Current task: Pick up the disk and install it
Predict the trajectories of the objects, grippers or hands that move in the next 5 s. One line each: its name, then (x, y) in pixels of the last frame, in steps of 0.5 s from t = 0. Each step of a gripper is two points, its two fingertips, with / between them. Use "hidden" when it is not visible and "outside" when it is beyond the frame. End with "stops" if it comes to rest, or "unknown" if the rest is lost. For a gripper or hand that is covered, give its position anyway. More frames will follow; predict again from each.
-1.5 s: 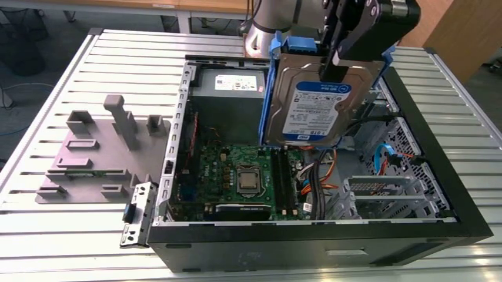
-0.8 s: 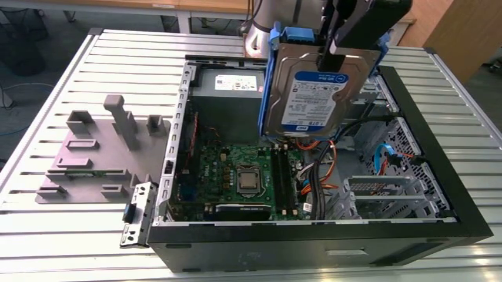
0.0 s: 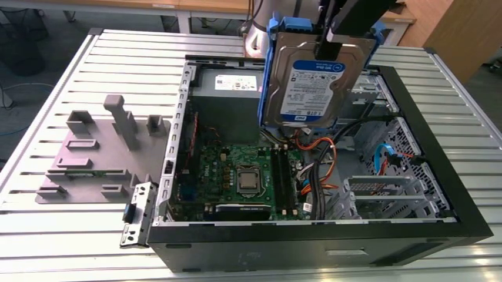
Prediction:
hard drive in blue caddy: (315, 78) (314, 77) (314, 75) (314, 74) (314, 74) (314, 74) (315, 76) (317, 81) (319, 86) (320, 91) (322, 96)
gripper: (318, 42)/(322, 57) (317, 38)/(321, 52) (318, 39)/(322, 53) (318, 39)/(322, 53) (318, 39)/(322, 53) (318, 39)/(322, 53) (318, 40)/(322, 55) (320, 46)/(325, 60) (322, 51)/(327, 67) (324, 57)/(329, 73) (326, 61)/(331, 78)

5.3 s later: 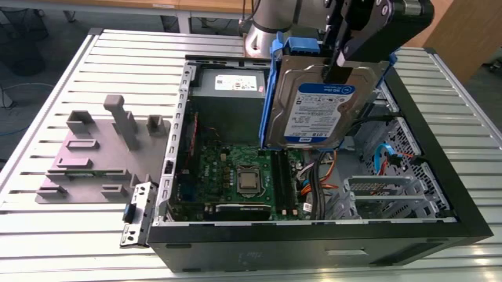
hard drive in blue caddy: (322, 99) (324, 104) (326, 107) (330, 110) (335, 113) (342, 116) (347, 118) (351, 121) (354, 123) stops
gripper: (326, 63)/(331, 80) (327, 67)/(333, 85) (329, 71)/(335, 89) (334, 75)/(340, 92) (341, 78)/(347, 96) (347, 80)/(354, 98) (353, 82)/(360, 101) (358, 86)/(365, 104) (361, 89)/(369, 108) stops

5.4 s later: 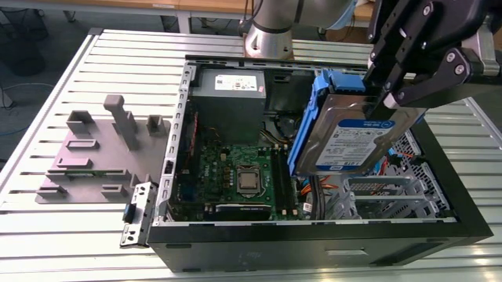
hard drive in blue caddy: (358, 129) (363, 132) (369, 135) (376, 137) (383, 138) (390, 139) (397, 139) (406, 140) (415, 140) stops
gripper: (365, 95)/(373, 114) (370, 99)/(378, 118) (378, 102)/(387, 121) (386, 105)/(395, 125) (389, 106)/(398, 125) (396, 106)/(406, 126) (407, 107)/(417, 126) (418, 108)/(428, 127) (428, 109)/(439, 128) stops

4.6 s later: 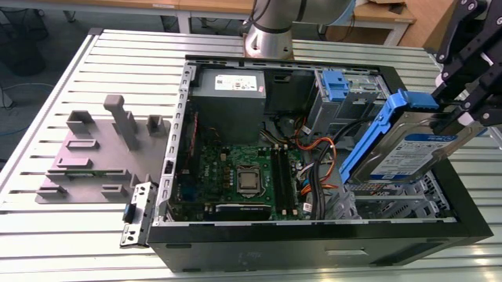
hard drive in blue caddy: (417, 140) (417, 141) (420, 141) (424, 141) (426, 142) (427, 143) stops
gripper: (431, 109)/(442, 128) (431, 109)/(442, 128) (432, 110)/(443, 129) (438, 111)/(449, 130) (441, 112)/(452, 131) (441, 114)/(452, 132) (441, 115)/(452, 134) stops

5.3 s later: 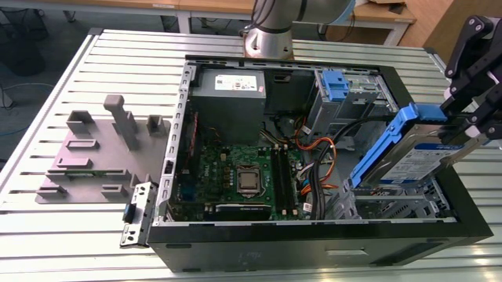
gripper: (440, 119)/(450, 138) (439, 120)/(449, 139) (439, 121)/(449, 139) (438, 121)/(448, 140) (438, 122)/(448, 140) (438, 123)/(448, 141) (438, 124)/(448, 142) (438, 124)/(448, 143) (438, 124)/(448, 143) (437, 125)/(447, 143) (434, 128)/(444, 146)

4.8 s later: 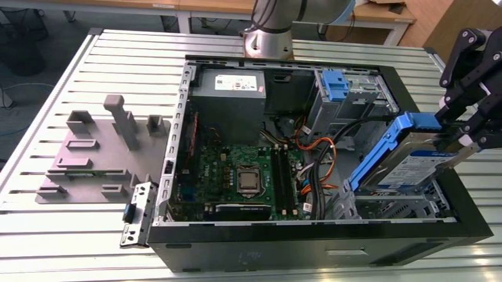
hard drive in blue caddy: (422, 154) (420, 157) (416, 161) (412, 164) (408, 168) (404, 172) (401, 176) (398, 179) (394, 183) stops
gripper: (436, 127)/(446, 145) (432, 130)/(442, 148) (428, 135)/(437, 153) (424, 140)/(432, 157) (420, 144)/(428, 162) (416, 149)/(424, 166) (412, 153)/(419, 170) (408, 157)/(415, 174) (405, 161)/(412, 178) stops

